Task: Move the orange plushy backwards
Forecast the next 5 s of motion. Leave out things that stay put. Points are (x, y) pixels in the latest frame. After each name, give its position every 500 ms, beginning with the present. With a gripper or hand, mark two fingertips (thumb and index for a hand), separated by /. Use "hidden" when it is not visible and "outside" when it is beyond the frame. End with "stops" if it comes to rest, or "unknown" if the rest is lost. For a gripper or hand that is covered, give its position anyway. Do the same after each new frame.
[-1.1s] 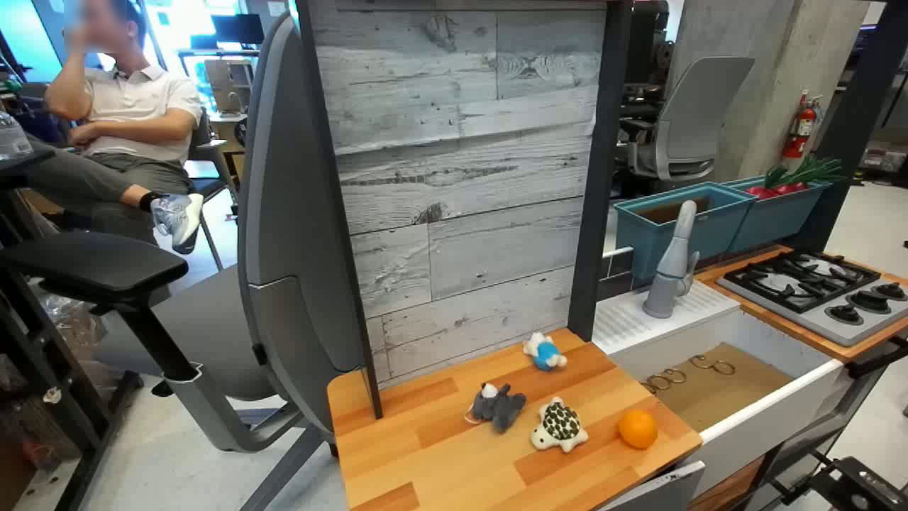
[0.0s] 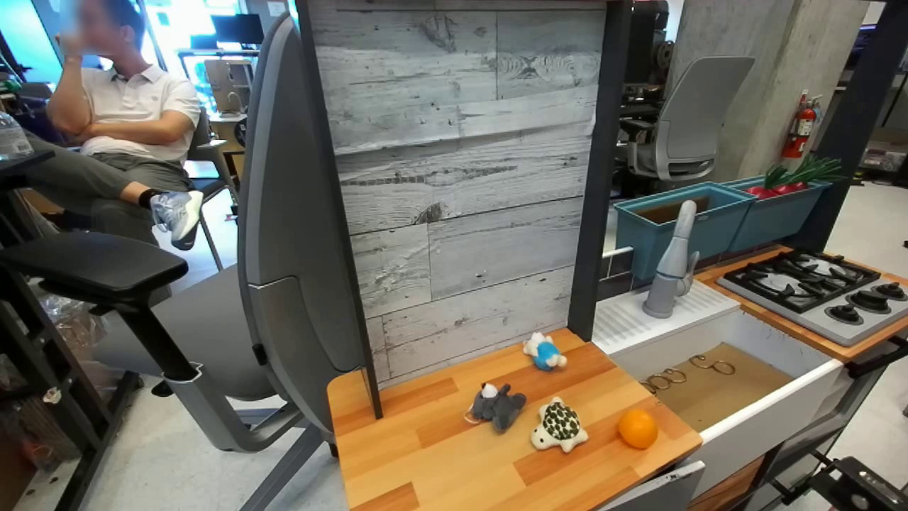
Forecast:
orange plush ball: (637, 427) (637, 427) (637, 427) (637, 427) (637, 427) (637, 427) (637, 427) (631, 428) (633, 395) (636, 372) (618, 367)
person's hand: (77, 44)/(74, 34) (83, 46)/(87, 36) (91, 55)/(104, 50) (89, 54)/(101, 49) (79, 49)/(82, 41) (77, 49)/(78, 40) (77, 50)/(77, 40) (78, 51)/(80, 41) (79, 50)/(81, 41) (81, 52)/(86, 42) (89, 60)/(104, 54)
gripper: outside outside/(832, 27) (767, 241)/(700, 264) (706, 354)/(647, 387) (668, 400)/(614, 439) (658, 411)/(606, 449) (656, 424)/(612, 456) (643, 429)/(617, 448) (643, 393)/(617, 408) (651, 376)/(624, 389) (631, 367)/(605, 379)

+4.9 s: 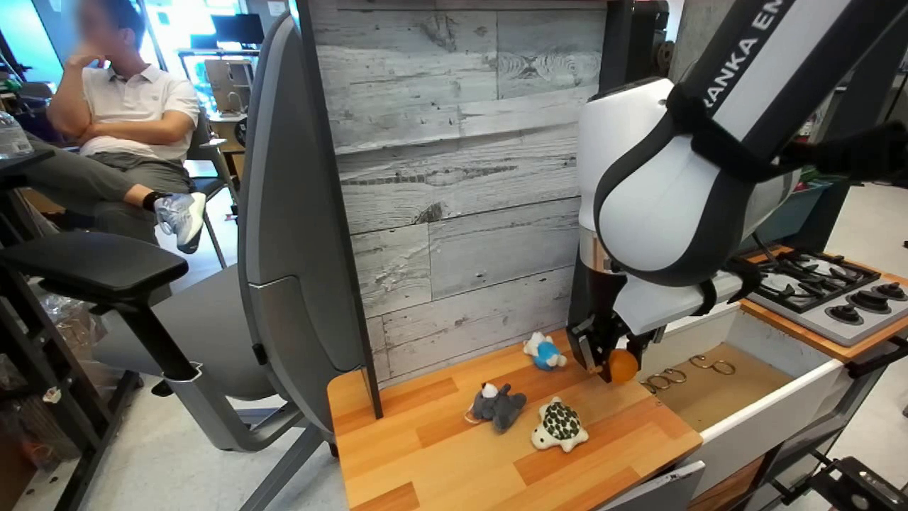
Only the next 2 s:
gripper: (633, 368)/(606, 380) (627, 376)/(602, 388) (631, 372)/(596, 389) (631, 364)/(580, 390) (669, 346)/(613, 374)

